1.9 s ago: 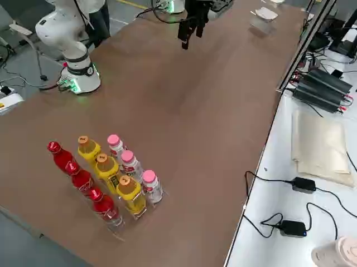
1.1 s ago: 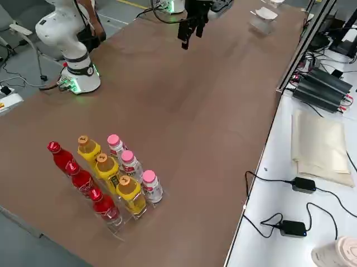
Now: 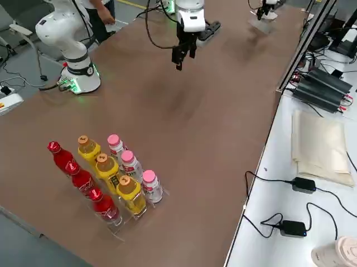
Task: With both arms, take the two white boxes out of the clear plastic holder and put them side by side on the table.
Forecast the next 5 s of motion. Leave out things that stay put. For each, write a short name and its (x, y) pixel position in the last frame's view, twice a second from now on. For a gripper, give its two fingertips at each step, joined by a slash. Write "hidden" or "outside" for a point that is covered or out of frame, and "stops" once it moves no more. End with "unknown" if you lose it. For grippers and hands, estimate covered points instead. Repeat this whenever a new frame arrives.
white box: (267, 15) (268, 13) (270, 11) (266, 15) (246, 29) (211, 44) (197, 54) (196, 60) (196, 66) stops
robot's left gripper: (259, 18)/(266, 13) (259, 18)/(263, 15) (262, 15)/(262, 15) (259, 18)/(259, 18) (244, 28)/(244, 27) (211, 43)/(211, 43) (192, 58)/(192, 58) (203, 53)/(206, 50) (239, 21)/(241, 15) (253, 8)/(258, 0) outside
robot's right gripper: (180, 69)/(192, 57) (182, 67)/(193, 56) (182, 67)/(193, 55) (182, 66)/(193, 55) (182, 66)/(193, 55) (183, 65)/(194, 53) (183, 63)/(194, 52) (183, 63)/(194, 52) (187, 65)/(197, 53) (190, 67)/(200, 56) (192, 64)/(202, 54)

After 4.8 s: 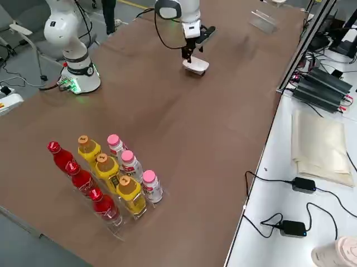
white box: (196, 66) (196, 66) (196, 66) (197, 66) (198, 67) (202, 68) (210, 72) (220, 68) (230, 64) (231, 72) (232, 81)
white box: (277, 1) (277, 1) (274, 2) (267, 3) (260, 4) (248, 9) (226, 20) (212, 37) (197, 55) (197, 58) (197, 61)
robot's left gripper: outside outside (268, 4)/outside (271, 2)/(271, 2) (264, 4)/(264, 4) (243, 12)/(243, 12) (224, 20)/(224, 20) (208, 38)/(208, 38) (196, 54)/(196, 53) (203, 52)/(205, 49) (240, 17)/(240, 12)
robot's right gripper: (190, 62)/(201, 52) (191, 70)/(201, 61) (191, 74)/(200, 65) (189, 74)/(197, 66) (192, 73)/(196, 70) (195, 73)/(195, 73) (202, 77)/(203, 76) (212, 71)/(212, 70) (220, 67)/(220, 67) (223, 78)/(223, 78) (221, 92)/(221, 92)

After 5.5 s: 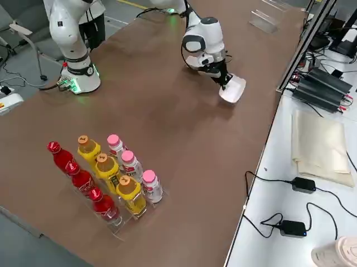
white box: (233, 89) (232, 94) (232, 99) (232, 102) stops
robot's right gripper: (224, 89)/(224, 89) (224, 92)/(225, 92) (224, 94)/(224, 95) (224, 94)/(226, 95) (225, 91)/(231, 92) (214, 80)/(231, 78) (211, 76)/(222, 68) (206, 71)/(213, 62) (200, 73)/(205, 64) (193, 71)/(198, 61) (191, 71)/(197, 62)

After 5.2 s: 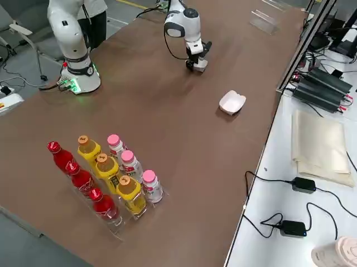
white box: (197, 65) (202, 64) (207, 63) (211, 66) (213, 88) (215, 111) (216, 116) (216, 117) (216, 118) stops
robot's right gripper: (192, 71)/(196, 63) (194, 66)/(194, 66) (197, 65)/(198, 64) (203, 64)/(204, 64) (207, 79)/(207, 79) (209, 106)/(209, 106) (208, 114)/(209, 114) (210, 112)/(210, 112) (210, 114)/(211, 114) (209, 112)/(214, 114) (211, 97)/(221, 100)

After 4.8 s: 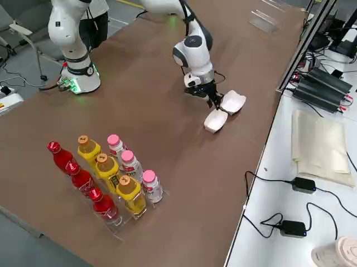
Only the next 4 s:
robot's right gripper: (211, 106)/(218, 108) (209, 90)/(226, 93) (208, 91)/(227, 87) (208, 90)/(225, 83) (207, 90)/(221, 80) (209, 88)/(221, 76) (206, 74)/(217, 62) (191, 57)/(204, 46) (178, 51)/(193, 40)

